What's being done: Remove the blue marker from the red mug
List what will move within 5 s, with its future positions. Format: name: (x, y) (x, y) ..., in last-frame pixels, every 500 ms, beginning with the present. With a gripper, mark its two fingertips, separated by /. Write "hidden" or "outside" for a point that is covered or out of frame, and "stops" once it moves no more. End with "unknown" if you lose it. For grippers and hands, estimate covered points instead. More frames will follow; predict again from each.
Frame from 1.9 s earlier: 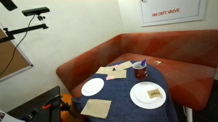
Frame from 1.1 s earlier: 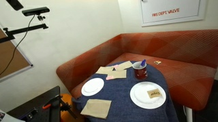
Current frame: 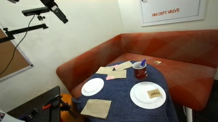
gripper: (65, 19)/(67, 22) (80, 33)/(80, 33) (93, 40)/(91, 37) (107, 40)/(103, 38) (119, 42)/(114, 41) (126, 47)/(120, 45) (132, 51)/(126, 49) (136, 53)/(130, 51) (140, 56)/(134, 54) (141, 59)/(135, 57) (142, 60)/(137, 58)

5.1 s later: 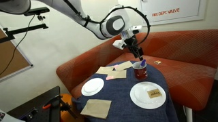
blue marker: (140, 67) (140, 67) (140, 67) (140, 67) (141, 67) (141, 65) (139, 54) (131, 42) (113, 41) (96, 49) (85, 61)
gripper: (142, 60)/(137, 58) (145, 61)/(140, 59) (147, 62)/(142, 59) (147, 62)/(143, 60) (146, 62)/(144, 61) (146, 60)/(144, 59) (145, 47)/(144, 46) (136, 33)/(135, 33) (119, 30)/(118, 29) (101, 39)/(100, 38) (90, 53)/(89, 53)

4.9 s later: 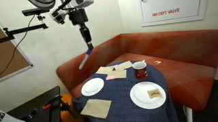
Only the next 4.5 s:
blue marker: (85, 58) (85, 69) (88, 78) (95, 82) (102, 84) (105, 88) (110, 92) (111, 93) stops
gripper: (92, 49)/(91, 49) (89, 61)/(88, 61) (95, 70)/(94, 69) (101, 75)/(100, 74) (108, 77)/(107, 75) (111, 81)/(110, 80) (113, 81)/(110, 78) (114, 72)/(109, 68) (102, 63)/(99, 59) (90, 55)/(88, 52)

